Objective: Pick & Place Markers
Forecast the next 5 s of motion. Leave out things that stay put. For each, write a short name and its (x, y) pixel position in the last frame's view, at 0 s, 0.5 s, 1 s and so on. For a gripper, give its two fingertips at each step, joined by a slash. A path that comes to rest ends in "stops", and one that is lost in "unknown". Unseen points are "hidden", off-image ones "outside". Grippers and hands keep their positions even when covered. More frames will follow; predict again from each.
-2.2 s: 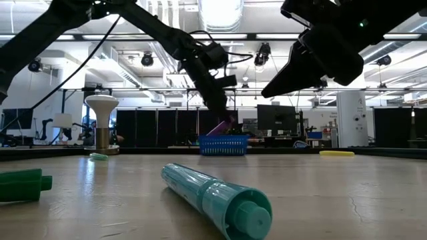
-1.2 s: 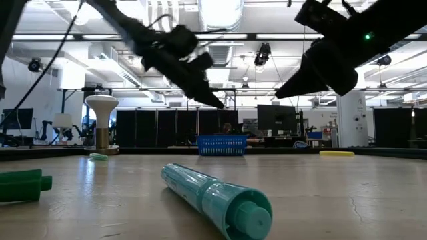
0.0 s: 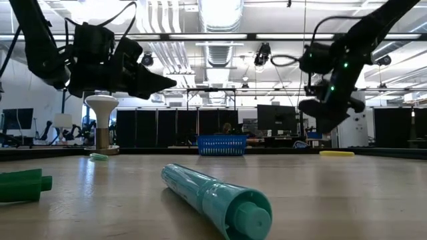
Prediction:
yellow highlighter: (337, 153) (337, 153) (337, 153) (337, 153) (337, 153) (336, 153) (331, 153) (325, 153) (302, 135) (255, 85) (221, 36)
robot's left gripper: (174, 84)/(174, 84) (174, 85)/(174, 85) (174, 86)/(174, 86) (174, 88)/(174, 88) (174, 88)/(174, 88) (174, 88)/(174, 88) (174, 88)/(174, 88) (174, 89)/(174, 89) (174, 89)/(174, 89) (184, 60)/(182, 57) (202, 26)/(199, 18)
robot's right gripper: (317, 135)/(322, 134) (327, 147)/(334, 145) (327, 151)/(332, 149) (330, 153)/(335, 151) (329, 154)/(335, 151) (329, 154)/(335, 152) (318, 152)/(324, 152) (322, 158)/(327, 158) (306, 147)/(307, 147) (252, 82)/(253, 83) (216, 34)/(216, 36)

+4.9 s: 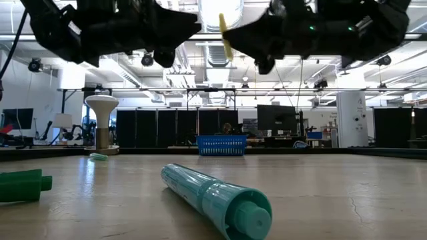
yellow highlighter: (225, 37) (204, 33) (204, 35) (190, 32) (107, 37) (17, 31) hidden hidden hidden hidden hidden
robot's left gripper: (199, 28)/(196, 20) (204, 24)/(201, 16) (204, 20)/(203, 18) (200, 10)/(199, 7) (137, 46)/(136, 43) outside outside outside outside outside outside
robot's right gripper: (224, 38)/(224, 40) (201, 33)/(201, 35) (200, 33)/(200, 36) (204, 53)/(205, 59) (217, 87)/(217, 89) (229, 104)/(229, 105) (230, 104)/(230, 105) (231, 105)/(230, 106) (232, 103)/(232, 104) (250, 104)/(250, 105) (252, 103)/(252, 104)

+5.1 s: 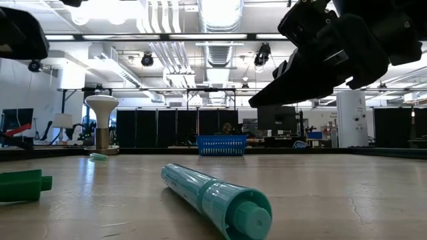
dark green and white marker: (20, 185) (20, 185) (15, 183) (28, 150) (94, 97) (170, 52) (177, 59) (181, 68) (181, 67) (181, 71) (204, 84)
robot's left gripper: outside outside outside outside (144, 65)/(141, 60) (177, 42)/(175, 38) (182, 48)/(181, 46) (183, 62)/(183, 60) (184, 59)/(184, 57) (184, 63)/(184, 61) (183, 74)/(182, 70)
robot's right gripper: (252, 103)/(252, 103) (253, 103)/(252, 103) (254, 106)/(253, 106) (257, 110)/(256, 110) (271, 77)/(270, 78) (243, 56)/(243, 62) (206, 72)/(210, 82) (204, 55)/(207, 66) (181, 66)/(186, 76) (175, 69)/(179, 75) (186, 86)/(188, 88)

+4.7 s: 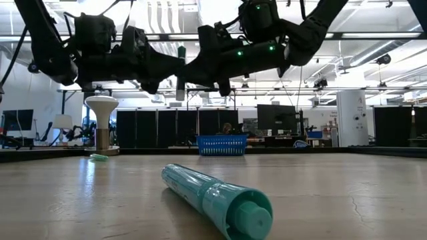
dark green and white marker: (181, 73) (220, 91) (347, 49) hidden hidden hidden hidden hidden hidden hidden hidden
pink highlighter: hidden hidden hidden hidden hidden hidden hidden hidden hidden (424, 159) (414, 144)
robot's left gripper: (184, 67)/(184, 64) (180, 78)/(180, 74) (178, 86)/(178, 83) (180, 84)/(180, 81) (180, 84)/(180, 81) (180, 84)/(180, 81) (180, 84)/(180, 81) (180, 86)/(179, 83) stops
robot's right gripper: (175, 73)/(177, 75) (211, 92)/(214, 94) (332, 58)/(336, 63) outside outside outside outside outside outside outside outside

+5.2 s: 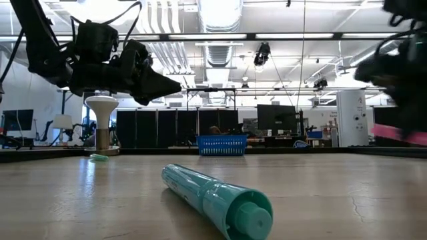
pink highlighter: (408, 135) (367, 136) (326, 137) (307, 145) (282, 153) (267, 153) (263, 152) (263, 152) (266, 152) (268, 145) (258, 116)
robot's right gripper: (420, 144)/outside (361, 132)/(369, 134) (315, 136)/(320, 140) (309, 144)/(317, 149) (288, 123)/(296, 126) (266, 112)/(267, 112) (270, 135)/(269, 133) (269, 152)/(266, 150) (269, 155)/(267, 154) (272, 152)/(271, 152) (265, 113)/(265, 113)

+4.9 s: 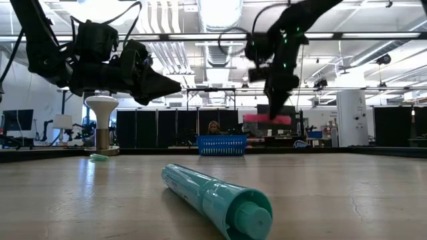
pink highlighter: (267, 119) (222, 101) (223, 123) hidden hidden hidden hidden hidden hidden hidden hidden
robot's left gripper: (179, 89)/(179, 86) (179, 89)/(179, 86) (179, 89)/(179, 86) (179, 89)/(179, 86) (179, 89)/(179, 86) (179, 90)/(179, 87) (179, 92)/(178, 88) (178, 92)/(178, 89) (179, 92)/(179, 86) (189, 92)/(190, 89) (181, 112)/(181, 112)
robot's right gripper: (272, 122)/(271, 122) (225, 102)/(226, 102) (226, 134)/(226, 134) (226, 136)/(227, 134) (223, 117)/(223, 116) (232, 84)/(232, 84) (260, 72)/(260, 72) (265, 78)/(265, 78) stops

